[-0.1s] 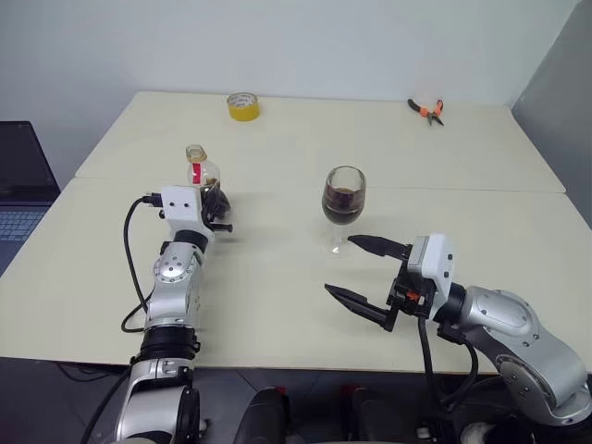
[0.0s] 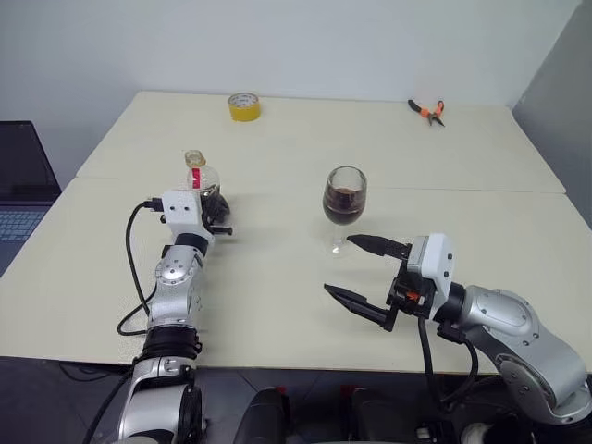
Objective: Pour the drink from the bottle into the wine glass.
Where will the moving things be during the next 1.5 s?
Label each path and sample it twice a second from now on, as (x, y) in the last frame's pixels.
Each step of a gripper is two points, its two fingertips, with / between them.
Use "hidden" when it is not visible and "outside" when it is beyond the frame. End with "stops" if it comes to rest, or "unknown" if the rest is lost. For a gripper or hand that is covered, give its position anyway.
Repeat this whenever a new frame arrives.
left gripper: (191, 190)/(218, 186) (189, 195)/(222, 192) (187, 205)/(225, 205) (186, 224)/(230, 227)
right gripper: (324, 284)/(347, 238) (322, 287)/(344, 239) (334, 276)/(359, 236) (368, 245)/(402, 228)

